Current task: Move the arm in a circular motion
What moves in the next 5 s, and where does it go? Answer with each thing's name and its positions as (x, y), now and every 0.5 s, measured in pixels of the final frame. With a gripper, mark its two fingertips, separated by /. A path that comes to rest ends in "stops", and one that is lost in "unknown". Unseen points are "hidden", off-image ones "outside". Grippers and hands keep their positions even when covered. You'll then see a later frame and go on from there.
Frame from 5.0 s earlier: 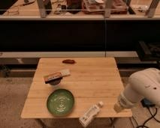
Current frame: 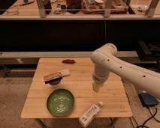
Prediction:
robot's right gripper: (101, 85)/(95, 93) (94, 86)/(89, 94) (91, 80)/(87, 89) (91, 78)/(88, 87) (90, 78)/(87, 87) (89, 75)/(86, 84) (93, 74)/(90, 85) (101, 66)/(94, 80) (117, 67)/(105, 78) (123, 81)/(108, 90) (115, 94)/(99, 104)

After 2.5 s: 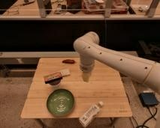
robot's right gripper: (89, 75)/(86, 84) (93, 74)/(90, 85) (101, 66)/(94, 80) (117, 67)/(105, 78) (123, 81)/(108, 90) (115, 94)/(99, 104) (93, 91)/(81, 105) (82, 79)/(73, 91) (88, 66)/(80, 77) (95, 66)/(90, 72) (104, 71)/(99, 77)

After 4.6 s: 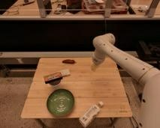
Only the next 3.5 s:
robot's right gripper: (97, 66)/(92, 72) (105, 72)/(100, 79) (107, 75)/(102, 82) (105, 80)/(100, 88) (101, 86)/(97, 95) (88, 85)/(85, 96) (82, 81)/(79, 91) (81, 78)/(78, 88)

